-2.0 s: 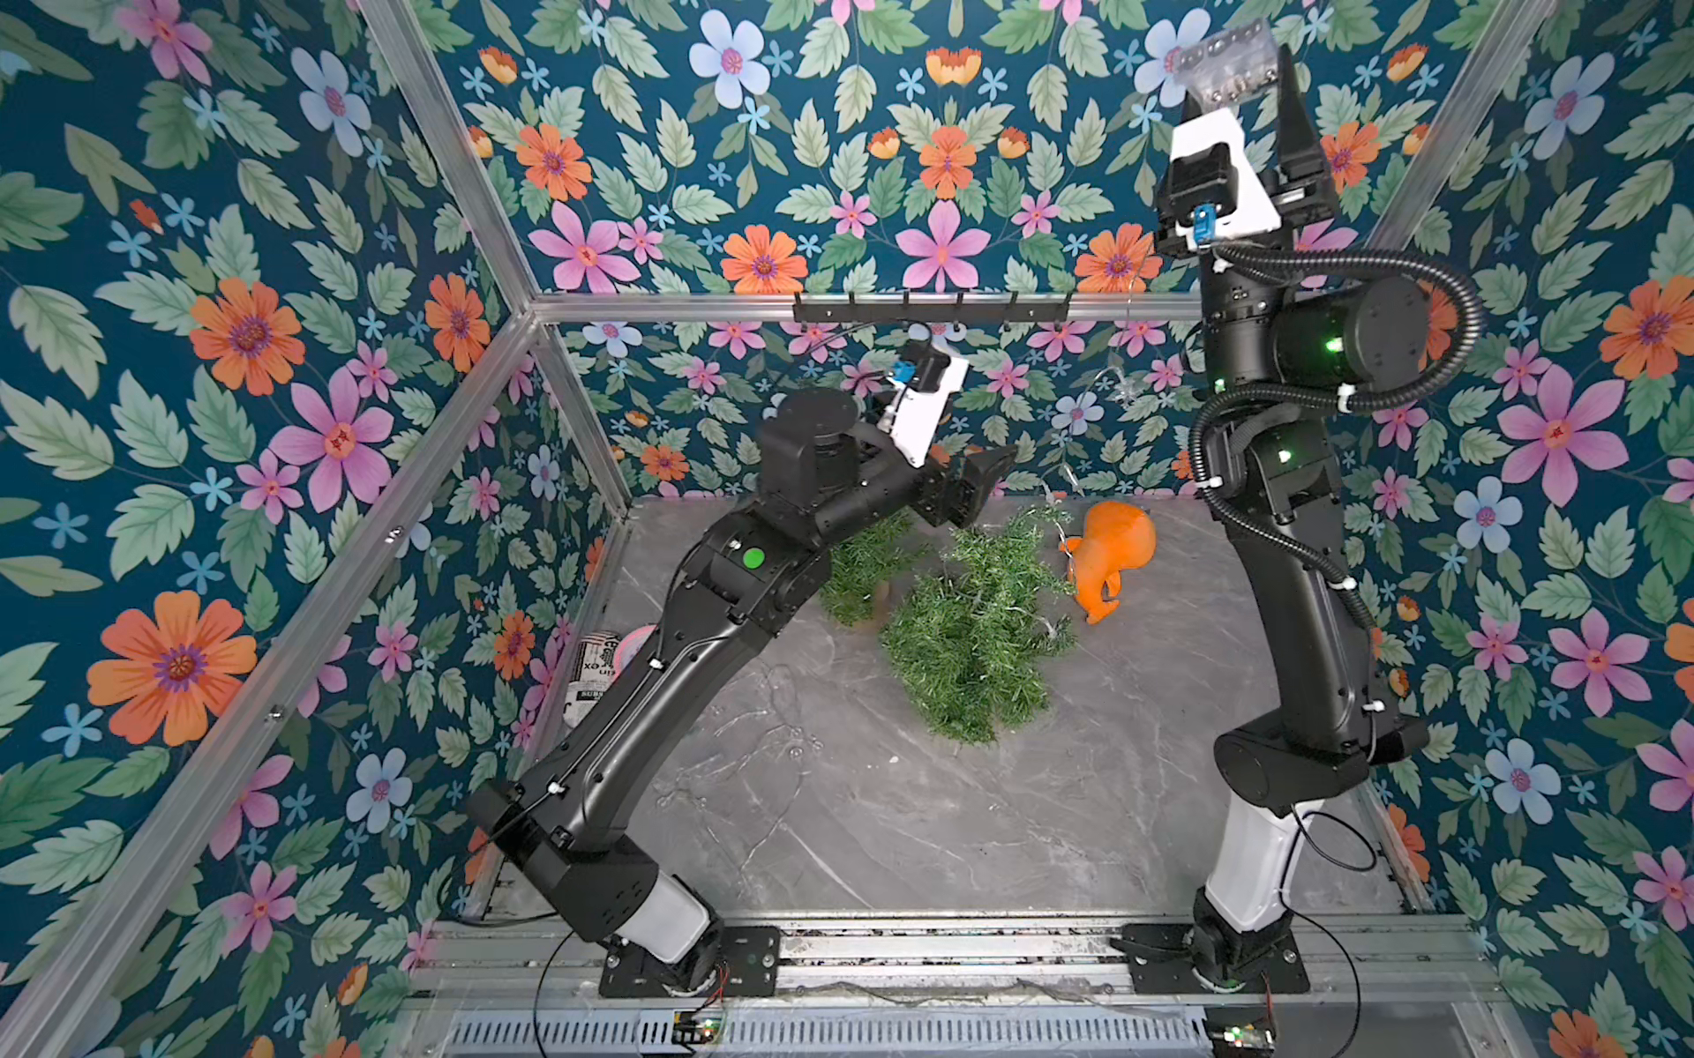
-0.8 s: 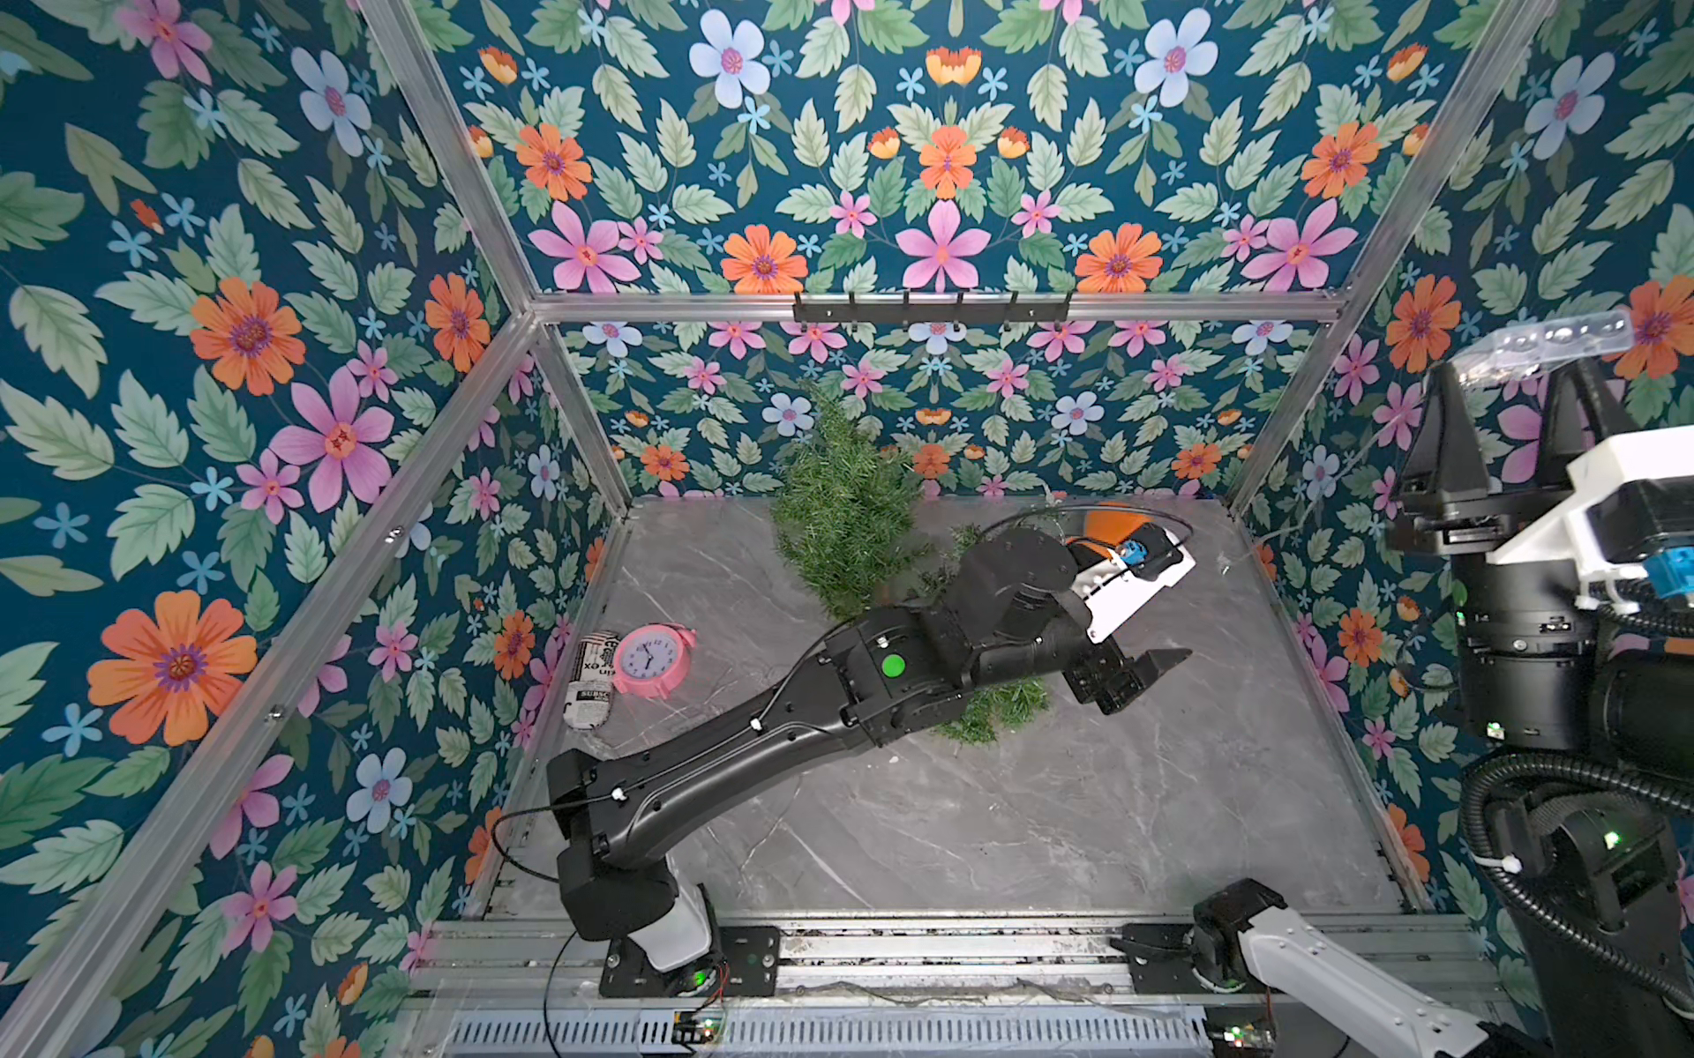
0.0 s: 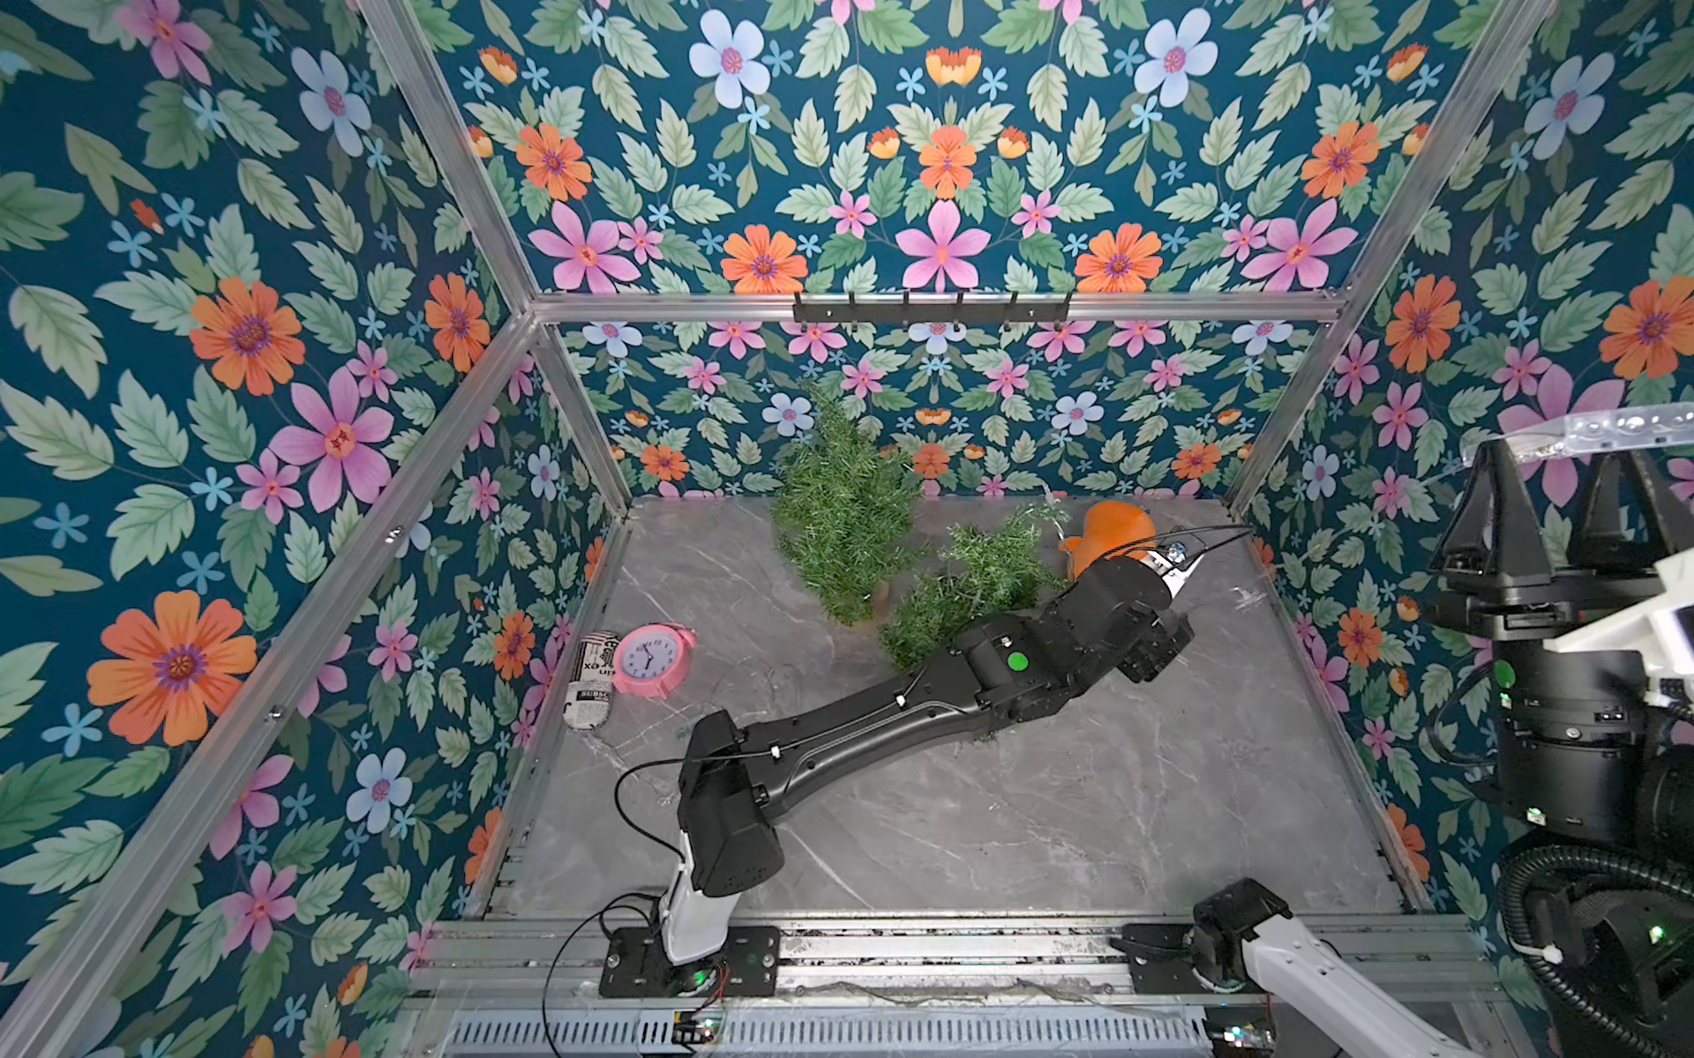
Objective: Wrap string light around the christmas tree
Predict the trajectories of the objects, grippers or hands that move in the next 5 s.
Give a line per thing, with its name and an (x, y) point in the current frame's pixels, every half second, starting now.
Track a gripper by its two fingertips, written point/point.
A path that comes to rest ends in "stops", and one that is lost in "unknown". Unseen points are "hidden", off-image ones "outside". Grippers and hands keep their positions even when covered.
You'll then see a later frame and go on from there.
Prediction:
string light with clear battery box: (1469, 497) (1350, 534) (1350, 587) (1273, 606) (1145, 577) (995, 577) (923, 526) (928, 494) (948, 503) (966, 503) (986, 511)
robot's left gripper: (1134, 579)/(1184, 621) (1175, 548)/(1177, 549) (1182, 559)/(1183, 560) (1131, 596)/(1133, 598) (1029, 625)/(1031, 626) (937, 617)/(938, 618) (871, 567)/(872, 567) (891, 533)/(893, 533) (899, 513)/(904, 514) (919, 514)/(925, 514) (931, 516)/(937, 517)
robot's right gripper: (1481, 434)/(1581, 422) (1363, 502)/(1443, 487) (1355, 565)/(1429, 537) (1279, 595)/(1332, 541) (1155, 551)/(1183, 494) (972, 549)/(992, 492) (885, 469)/(914, 421) (900, 398)/(937, 358) (937, 384)/(971, 350) (953, 372)/(987, 347) (987, 364)/(1019, 347)

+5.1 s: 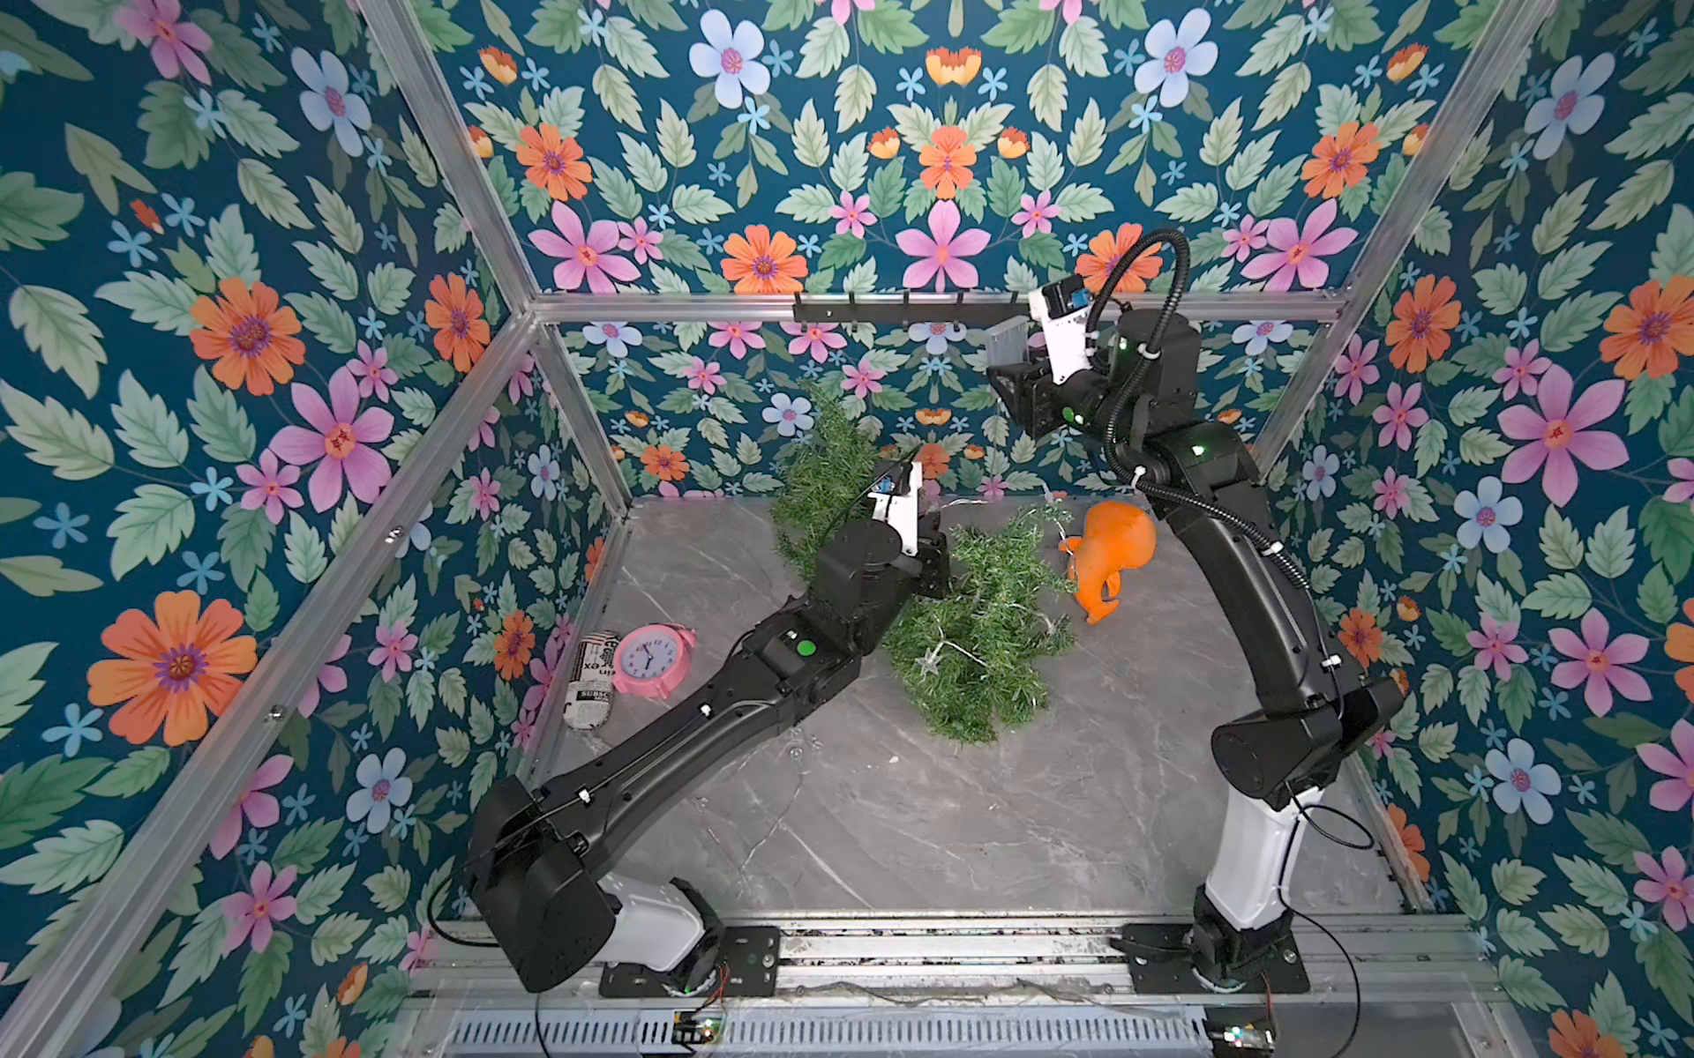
string light with clear battery box: (990, 513) (995, 525) (1003, 533) (1008, 547) (1011, 563) (1016, 572) (1021, 579) (1027, 585) (1038, 597) (1031, 617) (1015, 634)
robot's left gripper: (932, 515)/(937, 516) (950, 520)/(964, 524) (909, 519)/(964, 536) (887, 509)/(954, 530) (924, 451)/(999, 496) (1004, 457)/(1057, 515) (1035, 487)/(1051, 504) (1023, 486)/(1025, 487) (1004, 477)/(1005, 478) (986, 464)/(988, 465) (984, 458)/(986, 458)
robot's right gripper: (994, 370)/(1026, 355) (1012, 400)/(1041, 393) (1014, 384)/(1041, 382) (1013, 426)/(1038, 425) (1022, 442)/(1045, 443) (1038, 458)/(1063, 457) (1048, 473)/(1073, 471) (1076, 498)/(1105, 493) (1096, 545)/(1125, 537) (1096, 611)/(1124, 597) (1048, 685)/(1071, 660)

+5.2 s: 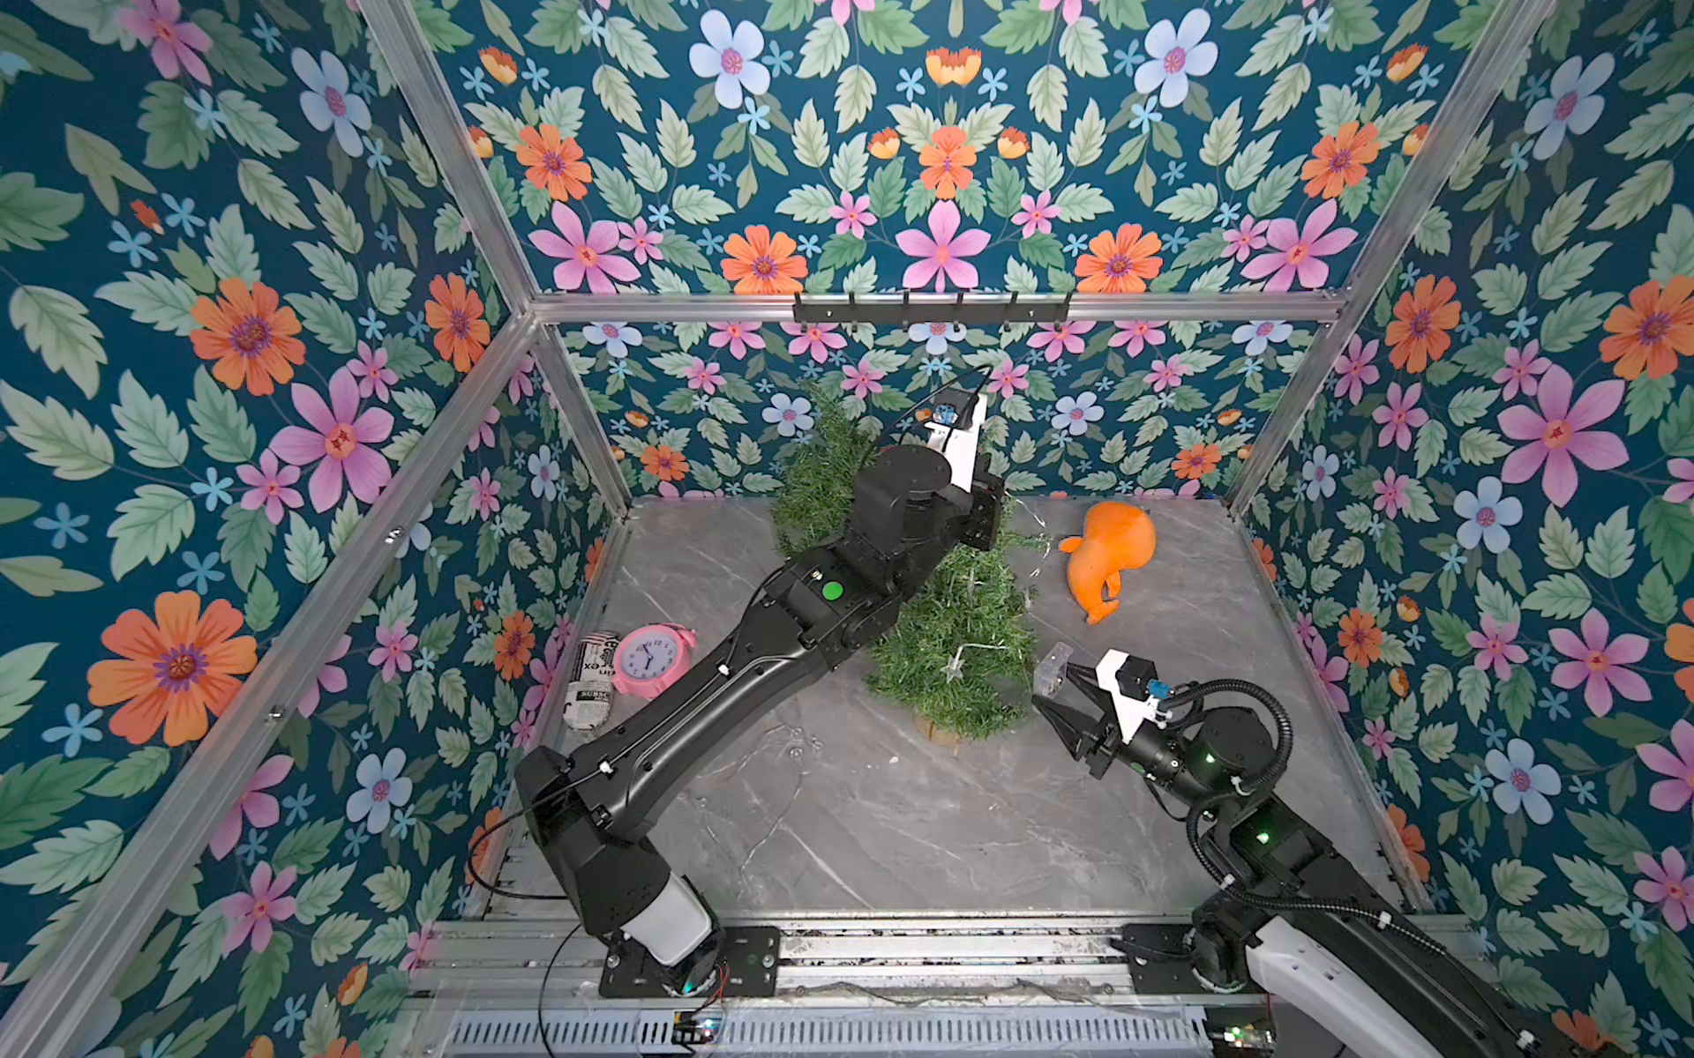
small green christmas tree: (956, 635) (951, 635) (947, 635) (944, 635) (942, 635) (942, 635) (942, 635) (942, 635) (942, 635) (949, 627) (969, 602)
string light with clear battery box: (1008, 640) (997, 647) (987, 649) (980, 643) (974, 637) (972, 634) (970, 631) (969, 630) (969, 630) (972, 623) (981, 603)
robot's left gripper: (984, 458)/(986, 459) (983, 464)/(985, 465) (978, 467)/(980, 468) (976, 468)/(978, 469) (955, 472)/(987, 483) (921, 468)/(986, 490) (818, 525)/(885, 541) (792, 571)/(854, 580) (795, 587)/(854, 594) stops
robot's right gripper: (1033, 697)/(1055, 670) (1010, 720)/(1028, 686) (1000, 746)/(1025, 695) (1003, 759)/(1032, 704) (1020, 742)/(1063, 680) (1036, 709)/(1085, 653) (1060, 632)/(1103, 586) (1014, 469)/(1046, 458) (954, 443)/(984, 447) (945, 451)/(952, 452) (983, 425)/(984, 425)

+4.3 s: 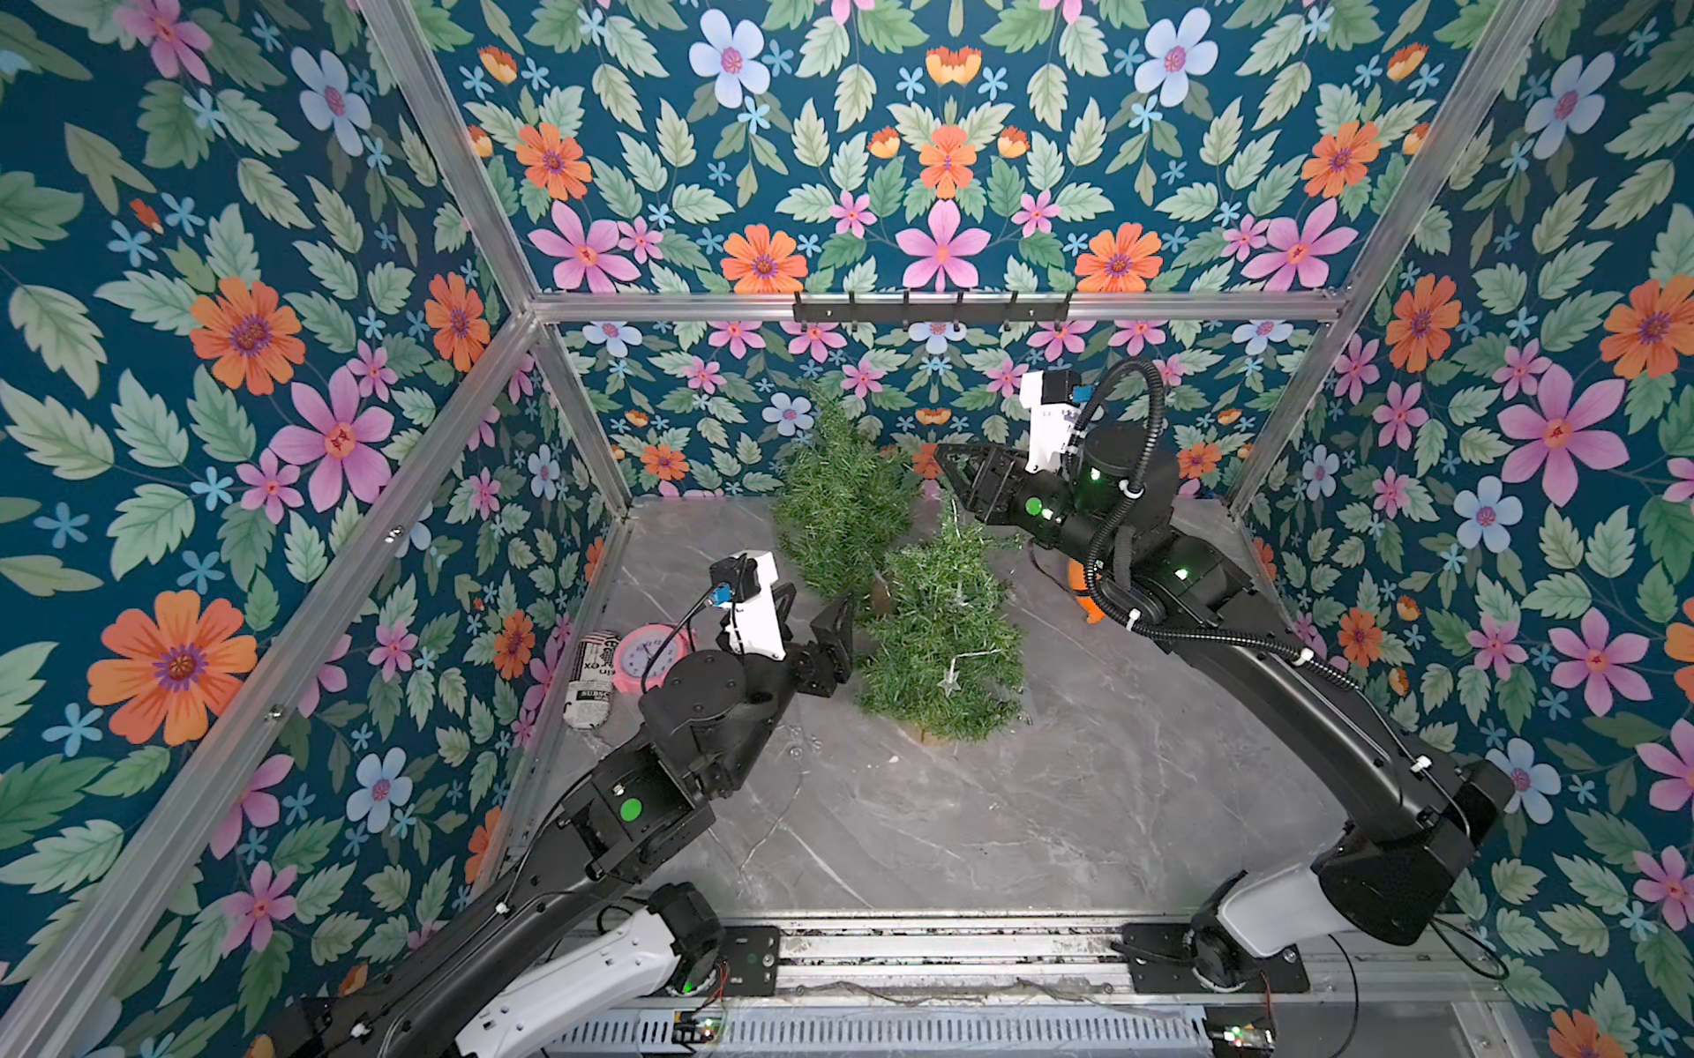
small green christmas tree: (942, 635) (962, 610) (1006, 584) (1121, 598) (1190, 578) (1198, 570) (1204, 567) stops
string light with clear battery box: (969, 630) (978, 610) (1011, 588) (1121, 595) (1191, 580) (1204, 572) (1214, 567) stops
robot's left gripper: (798, 588)/(855, 595) (799, 591)/(854, 597) (800, 590)/(856, 596) (804, 591)/(860, 596) (805, 592)/(861, 598) (807, 594)/(862, 600) (806, 594)/(863, 600) (808, 576)/(869, 582) (791, 570)/(857, 575) (789, 469)/(875, 480) (758, 423)/(829, 414)
robot's right gripper: (941, 449)/(960, 452) (956, 444)/(957, 444) (1048, 397)/(1049, 397) (1220, 396)/(1222, 397) (1290, 409)/(1291, 409) (1295, 401)/(1299, 404) (1285, 377)/(1324, 397) (1301, 359)/(1379, 394) (1344, 339)/(1435, 372) (1138, 501)/(1192, 484) (1118, 597)/(1165, 583)

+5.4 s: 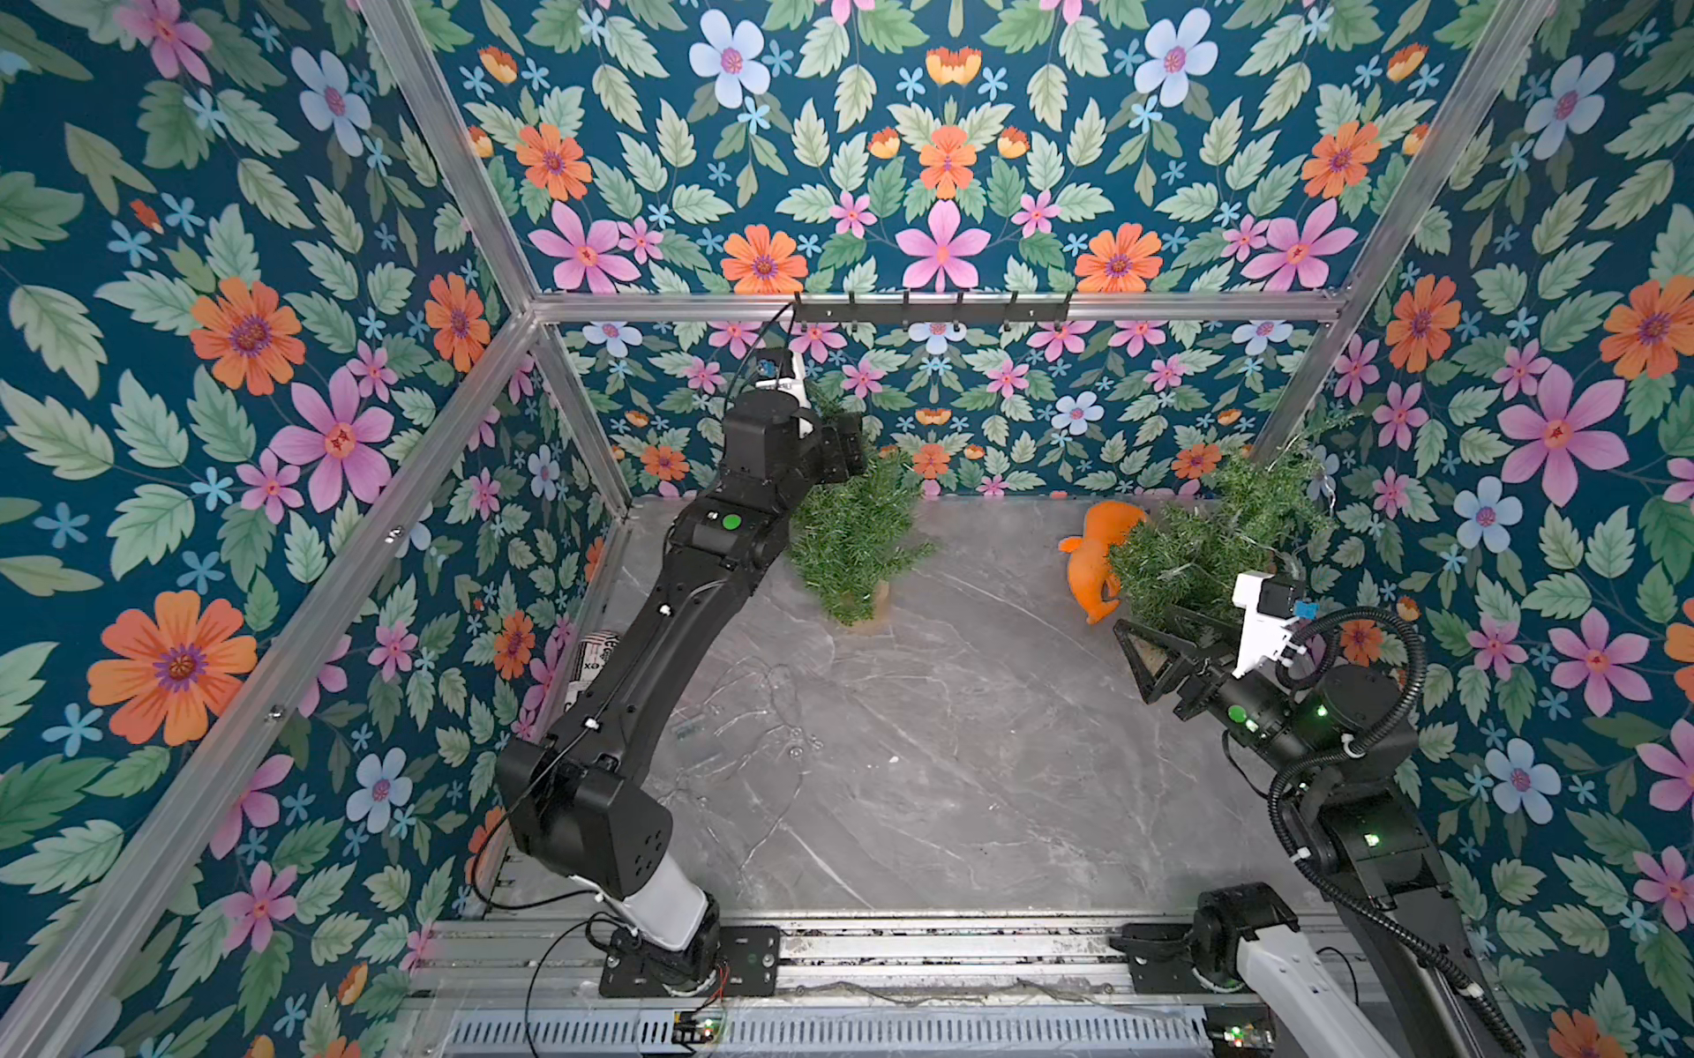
small green christmas tree: (847, 516) (851, 523) (873, 542) (953, 608) (981, 635) stops
robot's left gripper: (798, 424)/(859, 418) (832, 415)/(844, 414) (864, 414)/(868, 414) (960, 473)/(964, 474) (1008, 523)/(1012, 524) (986, 517)/(1011, 528) (915, 459)/(1001, 490) (775, 515)/(867, 526) (691, 666)/(769, 637) (660, 759)/(714, 707) (670, 756)/(719, 716)
robot's right gripper: (1117, 623)/(1162, 610) (1121, 636)/(1164, 624) (1131, 641)/(1176, 631) (1139, 645)/(1187, 639) (1142, 651)/(1191, 648) (1140, 651)/(1189, 650) (1145, 644)/(1199, 649) (1142, 645)/(1198, 650) (1134, 673)/(1187, 677) (1108, 697)/(1157, 701) (1104, 695)/(1151, 698)

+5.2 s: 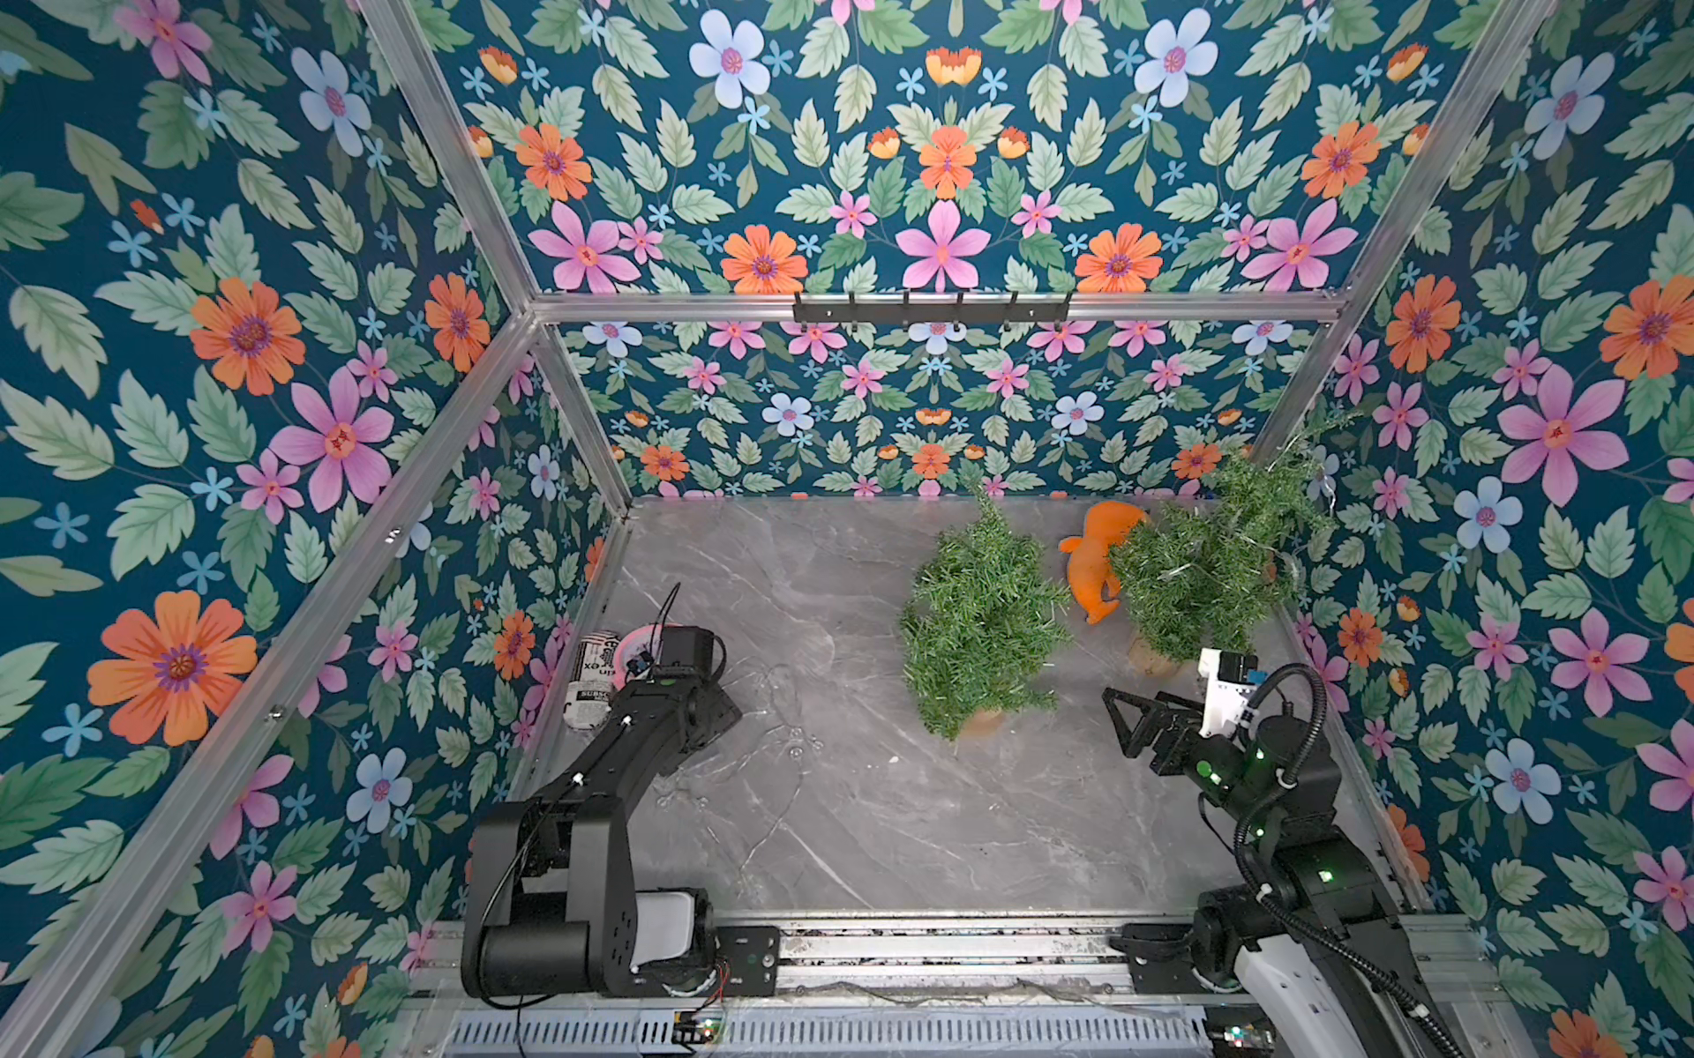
string light with clear battery box: (725, 762) (725, 762) (727, 761) (729, 760) (740, 733) (763, 669) (793, 586) (768, 525) (721, 497) (707, 501) (699, 518)
robot's left gripper: (671, 753)/(716, 718) (676, 753)/(714, 728) (685, 747)/(718, 725) (689, 750)/(724, 727) (694, 706)/(723, 686) (759, 550)/(791, 540) (823, 420)/(854, 425) (760, 354)/(790, 362) (686, 335)/(713, 346) (668, 339)/(691, 352) (671, 407)/(700, 411)
robot's right gripper: (1104, 694)/(1151, 697) (1104, 692)/(1151, 695) (1105, 691)/(1152, 694) (1107, 691)/(1154, 694) (1110, 689)/(1157, 691) (1120, 667)/(1157, 645) (1137, 648)/(1148, 595) (940, 654)/(965, 579) (799, 674)/(842, 601) (738, 691)/(788, 633) (787, 537)/(788, 536)

